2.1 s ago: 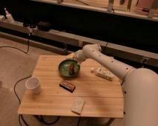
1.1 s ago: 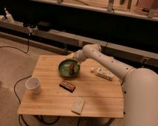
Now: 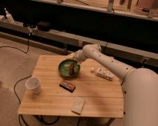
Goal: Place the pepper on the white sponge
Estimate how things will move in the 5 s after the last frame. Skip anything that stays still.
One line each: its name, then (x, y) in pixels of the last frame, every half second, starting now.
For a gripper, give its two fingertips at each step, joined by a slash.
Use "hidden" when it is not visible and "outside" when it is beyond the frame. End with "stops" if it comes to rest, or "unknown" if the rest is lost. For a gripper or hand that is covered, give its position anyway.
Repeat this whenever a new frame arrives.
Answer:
robot's right gripper: (78, 64)/(67, 59) (78, 64)/(67, 59) (75, 63)/(64, 59) (76, 64)/(65, 60) (78, 66)/(66, 63) (76, 64)/(64, 62) (75, 65)/(63, 64) (76, 67)/(64, 66) (76, 67)/(64, 67) (76, 69)/(64, 69) (76, 71)/(64, 71)

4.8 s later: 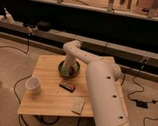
dark red pepper: (72, 69) (72, 69) (70, 70) (70, 68) (70, 67) (68, 82) (67, 88) (67, 88) (71, 95) (74, 102) (76, 104)
robot's right gripper: (76, 71)/(64, 70) (75, 72)/(64, 71) (73, 72)/(66, 72) (71, 71)/(68, 70) (71, 70)/(67, 70) (69, 84)/(64, 84) (68, 90)/(63, 90) (68, 90)/(63, 90) (72, 96)/(67, 97) (75, 103)/(70, 103) (79, 106)/(75, 106)

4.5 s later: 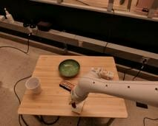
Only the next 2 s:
dark red pepper: (74, 102) (76, 104) (78, 105) (79, 106) (79, 106)
robot's right gripper: (75, 103)/(70, 103) (79, 106)/(75, 106) (80, 107)/(76, 107) (82, 107)/(73, 108) (88, 107)/(70, 107)

